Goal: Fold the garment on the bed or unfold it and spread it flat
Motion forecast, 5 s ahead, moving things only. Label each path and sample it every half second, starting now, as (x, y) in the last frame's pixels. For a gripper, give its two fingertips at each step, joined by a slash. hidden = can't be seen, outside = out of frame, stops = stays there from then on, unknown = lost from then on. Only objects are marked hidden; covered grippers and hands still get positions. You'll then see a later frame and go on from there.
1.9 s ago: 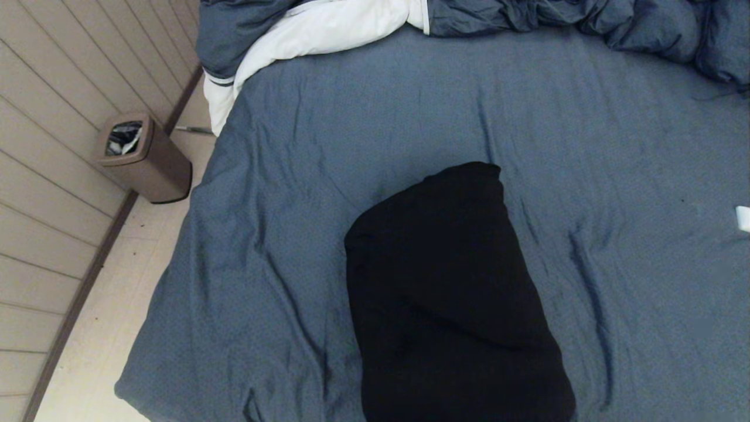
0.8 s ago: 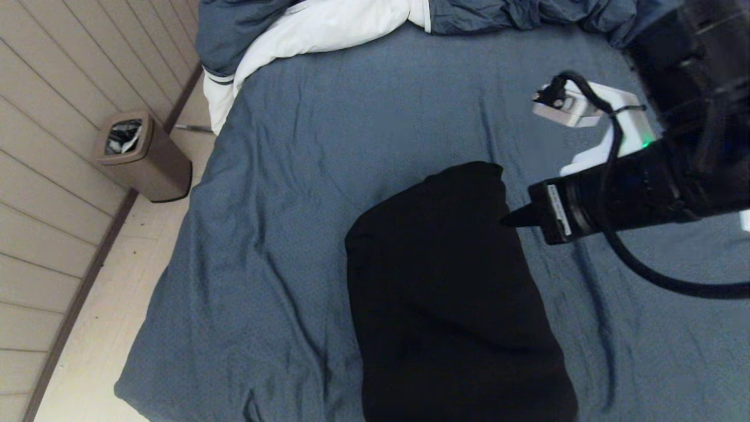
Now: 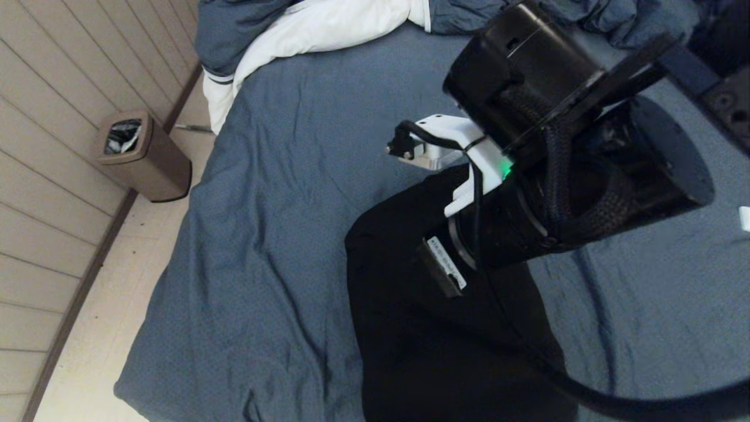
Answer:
black hoodie: (452, 307) (452, 307) (452, 307) (452, 307) (458, 306) (485, 302) (515, 299) (543, 295) stops
robot's right gripper: (412, 271)/(438, 250) (377, 344)/(422, 287) (362, 371)/(409, 305) (372, 352)/(400, 314) (392, 316)/(394, 314) (461, 263)/(463, 261) (607, 273)/(610, 272) (659, 277)/(662, 277) (657, 264)/(682, 261) (665, 253)/(735, 247) outside

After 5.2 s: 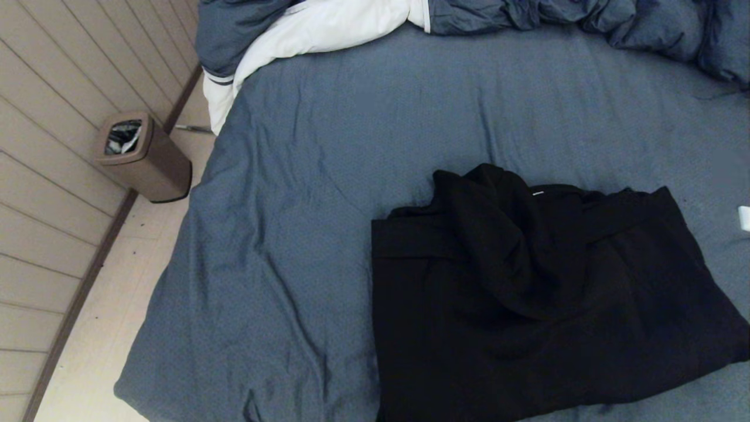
black hoodie: (546, 300) (546, 300) (546, 300) (546, 300) (546, 300) (546, 300) (546, 300) (546, 300) (546, 300) (545, 300) (523, 295)
robot's left gripper: outside outside outside (52, 366)/(53, 366) (271, 330)/(300, 329) (381, 316)/(435, 320) (374, 291)/(428, 290) (365, 267)/(416, 261) (383, 256)/(431, 246) (408, 261)/(416, 260) (368, 255)/(371, 254)
robot's right gripper: outside (745, 254)/outside (725, 259)/(728, 259) (672, 240)/(674, 240) (623, 200)/(625, 200) (612, 185)/(614, 185) (611, 162)/(613, 162) (605, 146)/(606, 146) stops

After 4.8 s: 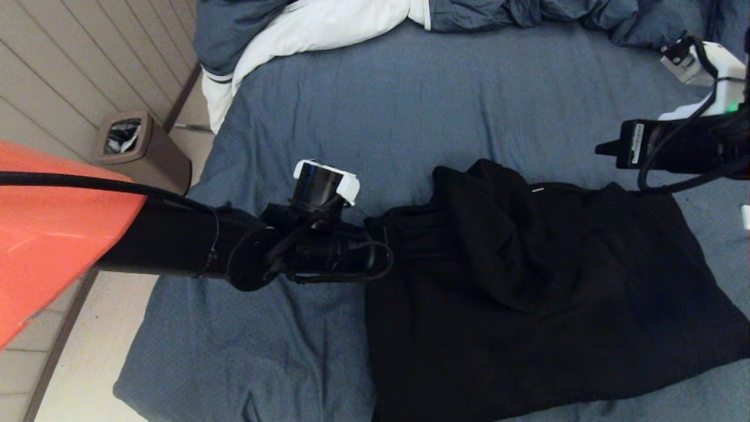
black hoodie: (541, 298) (494, 290) (484, 290) stops
robot's left gripper: (390, 255)/(393, 254) (341, 249)/(344, 248) (332, 245)/(335, 245) (338, 250)/(341, 249) (328, 252)/(352, 246) (277, 212)/(317, 200) (255, 205)/(263, 202) (260, 217)/(261, 216) (271, 231)/(272, 231) (290, 247)/(291, 246) (294, 251)/(295, 251)
robot's right gripper: (602, 149)/(604, 149) (598, 151)/(600, 151) (596, 153)/(598, 153) (595, 156)/(597, 156) (594, 157)/(596, 157) (590, 159)/(592, 159) (565, 173)/(567, 173) (499, 180)/(514, 179) (439, 200)/(477, 190) (414, 226)/(454, 209) (435, 212)/(438, 211)

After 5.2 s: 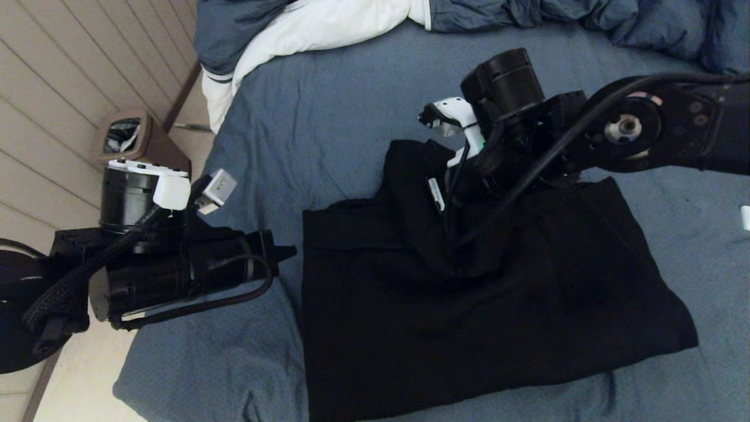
black hoodie: (482, 286) (481, 283) (481, 279) (480, 278) (480, 278) (480, 278) (480, 278) (480, 278) (480, 276) stops
robot's left gripper: (295, 253)/(296, 253) (301, 253)/(302, 253) (309, 257)/(310, 257) (313, 262)/(314, 262) (314, 263)/(315, 263) (322, 271)/(323, 271) (324, 273)/(325, 273) (324, 273)/(325, 273) (327, 273)/(328, 273) (329, 277)/(330, 277) (331, 280)/(332, 280)
robot's right gripper: (435, 192)/(438, 190) (427, 136)/(430, 135) (433, 120)/(443, 118) (429, 93)/(472, 84) (449, 45)/(504, 35) (452, 132)/(454, 131) (443, 204)/(445, 203) (436, 212)/(438, 211) (431, 146)/(433, 145) (451, 91)/(452, 91) (486, 77)/(488, 77)

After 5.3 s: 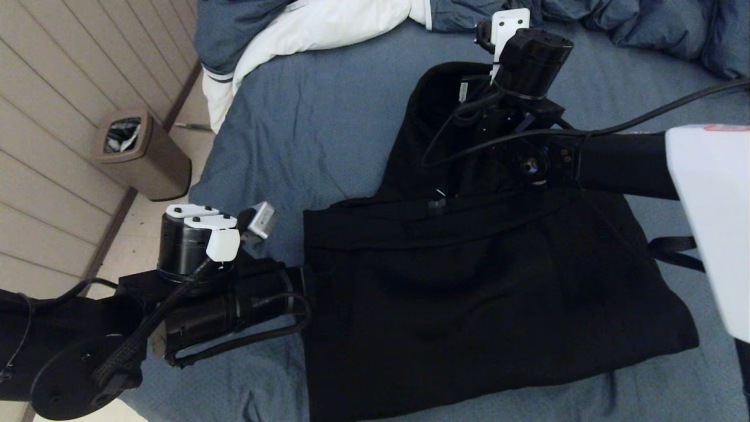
robot's left gripper: (333, 279)/(334, 278) (333, 280)/(334, 280) (333, 280)/(334, 280) (332, 276)/(334, 276) (333, 276)/(334, 276) (332, 276)/(333, 275) (333, 276)/(334, 276) (332, 279)/(333, 279) (333, 280)/(334, 280) (327, 264)/(328, 264) (264, 259)/(266, 259)
robot's right gripper: (501, 72)/(503, 72) (505, 59)/(514, 58) (475, 61)/(524, 55) (500, 53)/(577, 38) (483, 96)/(556, 78) (453, 137)/(510, 122) (458, 133)/(512, 133) (469, 124)/(526, 126) (498, 108)/(563, 111) (543, 114)/(586, 116) (670, 174)/(672, 174)

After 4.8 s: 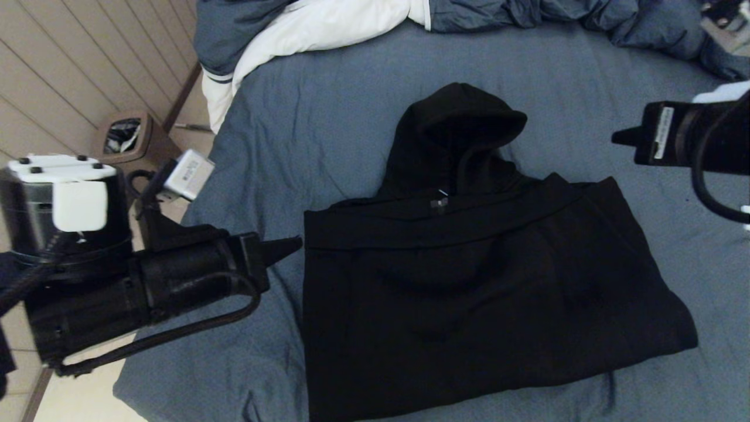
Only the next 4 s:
robot's left gripper: (301, 245)/(302, 245) (222, 309)/(224, 309) (245, 281)/(246, 281) (273, 231)/(274, 231) (285, 204)/(303, 200) (301, 218)/(338, 211) (306, 220)/(349, 212) (298, 214)/(345, 205) (308, 215)/(360, 206)
robot's right gripper: (614, 136)/(626, 136) (690, 224)/(692, 224) (687, 216)/(690, 216) (657, 200)/(659, 201) (636, 155)/(638, 155) (614, 155)/(616, 156) (610, 157)/(611, 158) stops

